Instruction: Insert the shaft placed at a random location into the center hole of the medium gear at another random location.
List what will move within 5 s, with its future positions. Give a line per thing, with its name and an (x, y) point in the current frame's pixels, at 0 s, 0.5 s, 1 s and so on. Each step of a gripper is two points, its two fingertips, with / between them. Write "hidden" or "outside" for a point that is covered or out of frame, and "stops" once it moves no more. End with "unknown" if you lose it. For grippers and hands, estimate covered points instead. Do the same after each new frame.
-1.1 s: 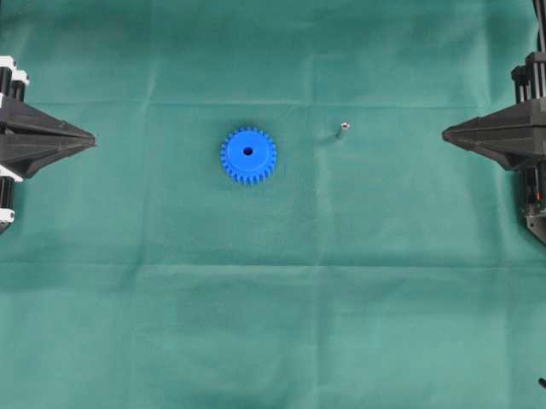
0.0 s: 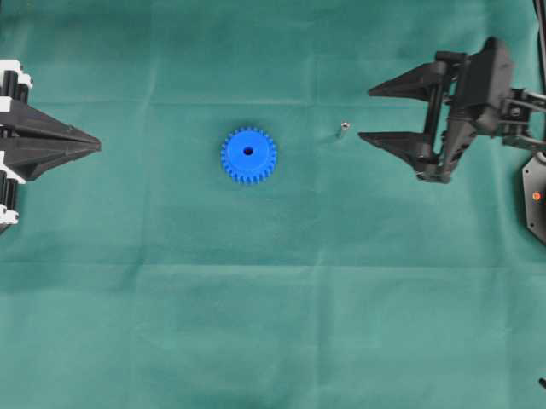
small metal shaft: (343, 130) (343, 130) (343, 130) (341, 125) (339, 118) (336, 112) (319, 112) (273, 126) (246, 135) (244, 140) (243, 145)
right gripper: (368, 93)/(358, 135) (356, 100)/(347, 139) (345, 106)/(335, 142) (340, 106)/(333, 132) (337, 105)/(333, 119) (333, 99)/(331, 110) (315, 100)/(312, 111) (268, 113)/(266, 124) (242, 123)/(240, 134) (239, 129)/(237, 140) (237, 134)/(236, 146)

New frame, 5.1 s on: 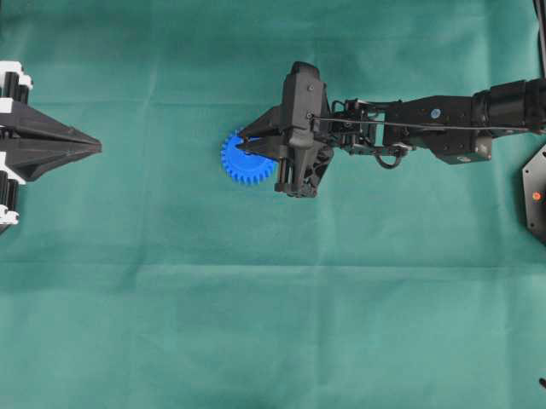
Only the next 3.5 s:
right gripper: (237, 135)/(235, 147) (238, 139)/(236, 150) (240, 142)/(238, 153) (239, 134)/(236, 156) (238, 126)/(233, 159) (237, 118)/(230, 162) (264, 114)/(257, 160) (290, 110)/(284, 158)

